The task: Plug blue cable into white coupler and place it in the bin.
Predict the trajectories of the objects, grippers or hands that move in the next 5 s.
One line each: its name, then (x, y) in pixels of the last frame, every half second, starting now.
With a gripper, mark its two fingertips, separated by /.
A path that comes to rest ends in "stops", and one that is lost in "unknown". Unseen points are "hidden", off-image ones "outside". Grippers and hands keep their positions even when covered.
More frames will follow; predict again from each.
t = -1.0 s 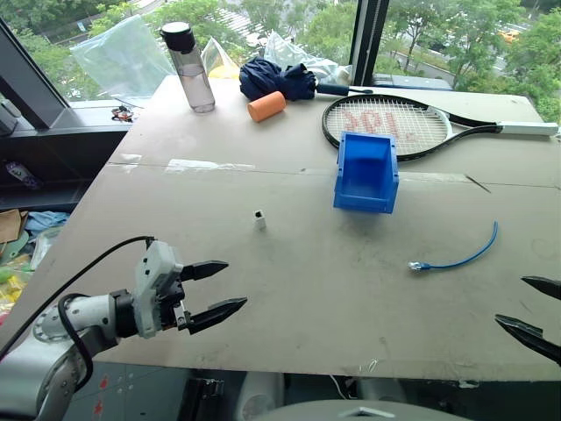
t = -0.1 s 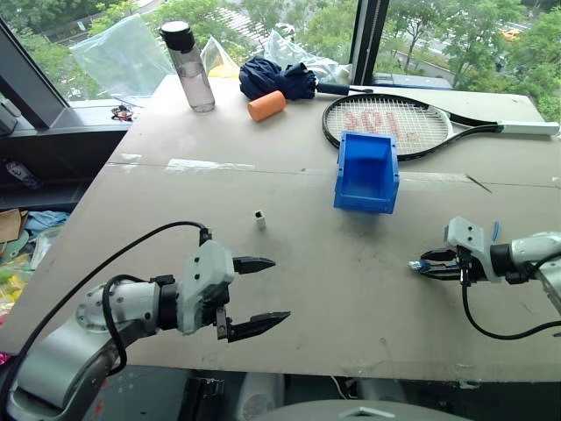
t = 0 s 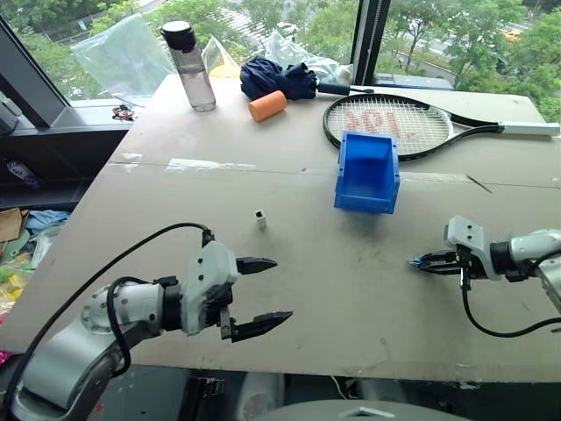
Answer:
blue network cable: (461, 256) (427, 255) (393, 254) (388, 252) (392, 247) (409, 228) (417, 220) (420, 219) (415, 215) (425, 223) (423, 201)
small white coupler: (259, 219) (263, 219) (266, 219) hidden hidden hidden hidden (259, 219) (259, 219) (259, 219) (289, 231)
left gripper: (278, 263)/(293, 312) (296, 252)/(309, 296) (314, 241)/(325, 279) (331, 252)/(336, 267) (343, 257)/(347, 263) (355, 247)/(359, 252) (334, 227)/(343, 237) (272, 188)/(294, 212) (239, 194)/(264, 218) (263, 206)/(277, 228) (305, 230)/(308, 240)
right gripper: (420, 259)/(418, 267) (400, 260)/(394, 282) (380, 262)/(371, 298) (407, 274)/(388, 306) (401, 268)/(381, 290) (372, 240)/(364, 249) (361, 228)/(358, 231) (365, 225)/(362, 228) (363, 221)/(360, 225) (371, 228)/(368, 232) (359, 227)/(352, 232)

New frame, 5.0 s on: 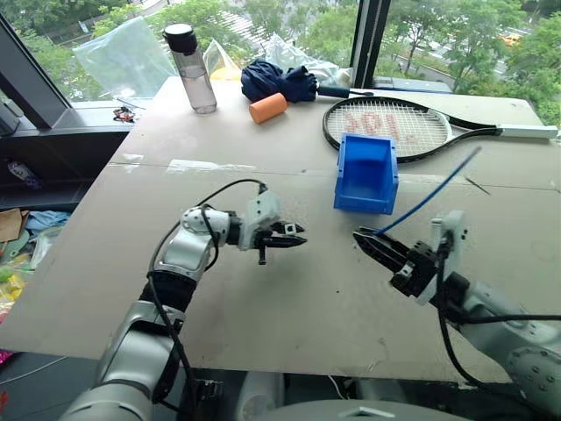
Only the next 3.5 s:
blue network cable: (423, 201) (365, 191) (349, 187) (340, 187) (367, 165) (402, 119) (388, 139) (379, 153)
small white coupler: (289, 231) (321, 252) (320, 252) (321, 253) (332, 232) (346, 189) (354, 180) (358, 182)
left gripper: (305, 230)/(308, 240) (334, 253)/(335, 265) (333, 254)/(334, 265) (333, 254)/(335, 266) (320, 235)/(325, 257) (302, 212)/(314, 243) (296, 188)/(318, 215) (267, 227)/(286, 256)
right gripper: (359, 227)/(352, 232) (330, 234)/(325, 242) (321, 236)/(315, 244) (316, 238)/(309, 246) (332, 213)/(325, 221) (351, 167)/(345, 174) (365, 142)/(362, 146) (479, 225)/(451, 261)

